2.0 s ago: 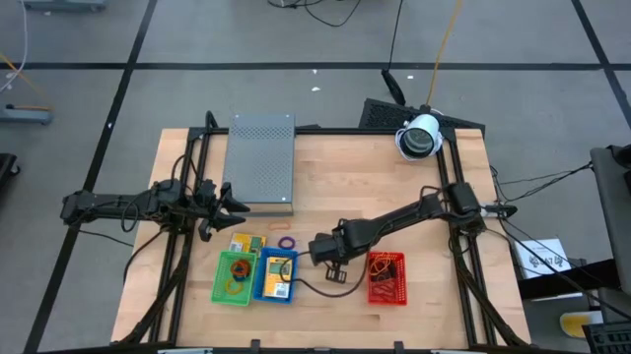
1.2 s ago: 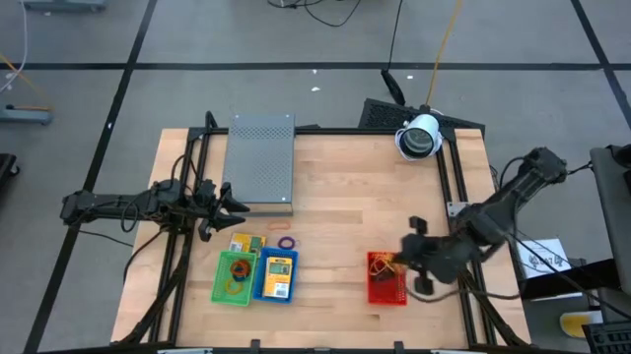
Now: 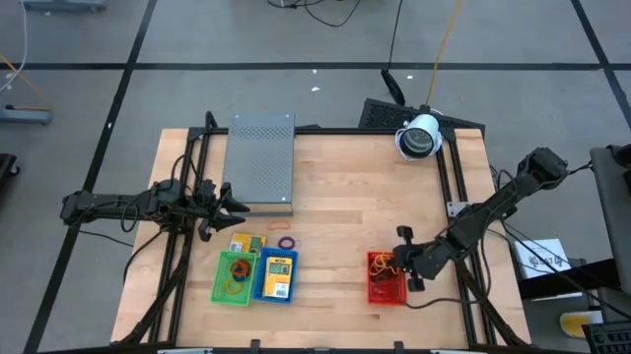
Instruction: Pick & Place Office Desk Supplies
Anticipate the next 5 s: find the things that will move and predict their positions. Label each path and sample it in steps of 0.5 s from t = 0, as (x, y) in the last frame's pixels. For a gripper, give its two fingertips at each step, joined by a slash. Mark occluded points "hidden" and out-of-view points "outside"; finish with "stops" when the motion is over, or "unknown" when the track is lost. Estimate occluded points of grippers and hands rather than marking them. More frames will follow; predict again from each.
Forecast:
yellow rubber band: (388, 267) (388, 280) (389, 289) stops
robot's right gripper: (386, 264)/(386, 264) (388, 279)/(387, 275) (396, 291)/(393, 282) (377, 290)/(373, 279) (347, 272)/(345, 261) (325, 254)/(323, 244) (316, 241)/(313, 233) (297, 245)/(293, 237) stops

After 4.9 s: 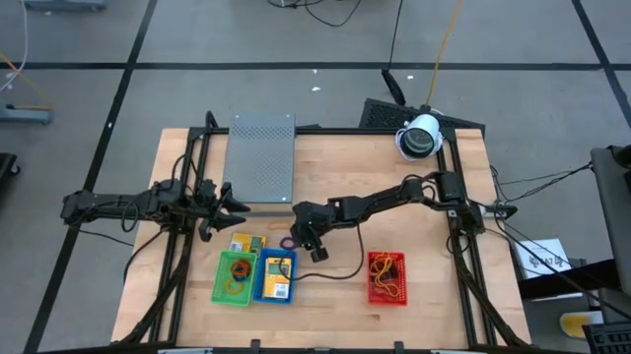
purple ring: (288, 243) (288, 243) (288, 243) (289, 240) (290, 238) (293, 235) (315, 227) (308, 225) (301, 222) (295, 219) (292, 214)
robot's left gripper: (249, 211)/(244, 220) (249, 211)/(244, 220) (249, 211)/(244, 220) (249, 211)/(244, 220) (249, 211)/(244, 220) (249, 211)/(244, 220) (249, 211)/(244, 220) (249, 211)/(244, 220) (249, 211)/(244, 221) (249, 210)/(244, 220) (216, 181)/(207, 193)
robot's right gripper: (295, 245)/(292, 237) (295, 246)/(293, 238) (299, 250)/(297, 242) (301, 249)/(298, 241) (299, 246)/(299, 245) (300, 244)/(300, 244) (317, 234)/(317, 234) (321, 243)/(321, 243) (299, 234)/(299, 234) (296, 225)/(296, 225) (294, 221)/(294, 221)

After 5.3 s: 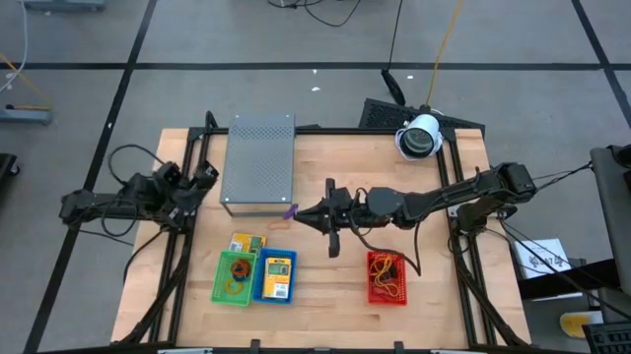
purple ring: (290, 211) (290, 207) (293, 208) (295, 208) (296, 208) (297, 208) (295, 208) (288, 209) (261, 214) (242, 239) (229, 265)
robot's left gripper: (215, 180)/(205, 191) (275, 212)/(269, 224) (292, 214)/(286, 227) (293, 208)/(289, 221) (293, 208)/(291, 215) (294, 214)/(294, 215) (294, 214)/(294, 215) (284, 209)/(283, 209) (257, 207)/(257, 208) (229, 246)/(229, 246) (226, 267)/(226, 267)
robot's right gripper: (294, 216)/(294, 216) (293, 212)/(293, 212) (293, 211)/(293, 211) (293, 211)/(293, 211) (293, 210)/(293, 210) (293, 209)/(293, 209) (294, 210)/(294, 205) stops

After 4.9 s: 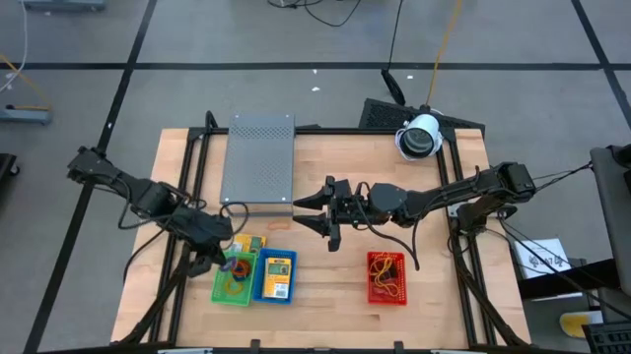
robot's left gripper: (226, 264)/(226, 264) (229, 269)/(229, 269) (228, 272)/(228, 272) (225, 273)/(226, 276) (227, 271)/(230, 284) (236, 268)/(239, 281) (241, 254)/(245, 265) (250, 248)/(253, 259) (249, 237)/(255, 246) (252, 238)/(260, 244) (266, 245)/(275, 251)
robot's right gripper: (293, 216)/(293, 203) (293, 216)/(293, 204) (293, 217)/(293, 204) (293, 216)/(293, 204) (293, 217)/(293, 204) (293, 217)/(293, 205) (293, 222)/(295, 211) (295, 228)/(297, 217) (295, 229)/(297, 218) (297, 233)/(299, 223) (298, 234)/(299, 223)

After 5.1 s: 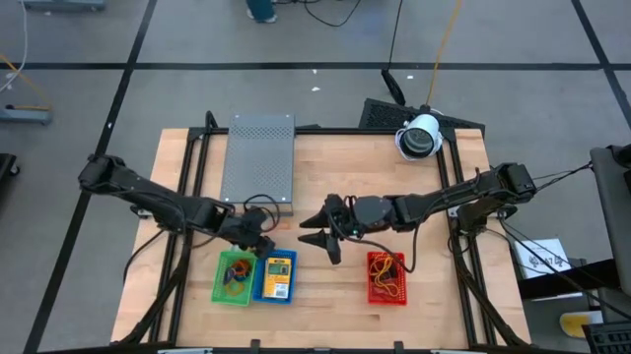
robot's left gripper: (265, 244)/(275, 251) (265, 242)/(277, 246) (260, 240)/(273, 243) (257, 239)/(270, 241) (259, 245)/(273, 247) (258, 245)/(265, 246) (265, 244)/(266, 244) (274, 241)/(275, 242) (270, 240)/(271, 240) (271, 248)/(272, 249) (268, 262)/(269, 263)
robot's right gripper: (298, 237)/(299, 226) (299, 244)/(299, 232) (300, 247)/(300, 236) (300, 247)/(300, 236) (301, 251)/(300, 240) stops

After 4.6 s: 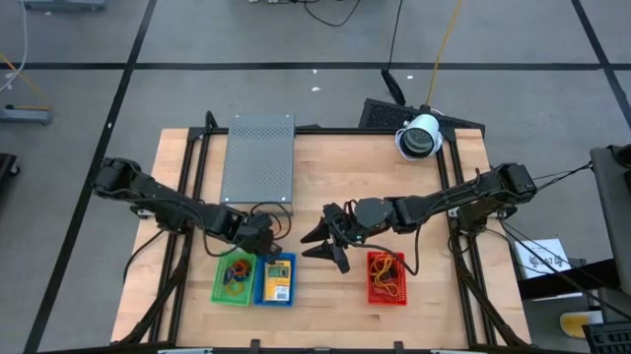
purple ring: (229, 275) (229, 275) (229, 275) (229, 275) (218, 286) (215, 289) (215, 289) (215, 289) (215, 289) (215, 289) hidden
green plastic basket: (234, 278) (234, 278) (234, 278) (234, 278) (222, 290) (219, 293) stops
blue plastic basket: (275, 278) (278, 290) stops
robot's left gripper: (270, 250)/(271, 251) (270, 264)/(271, 265) (276, 267)/(277, 268) (266, 251)/(267, 252) (250, 269)/(251, 270) (259, 260)/(260, 261) (235, 264)/(235, 265) (227, 257)/(224, 268) (229, 262)/(225, 277) (234, 267)/(230, 278) (232, 277)/(232, 277)

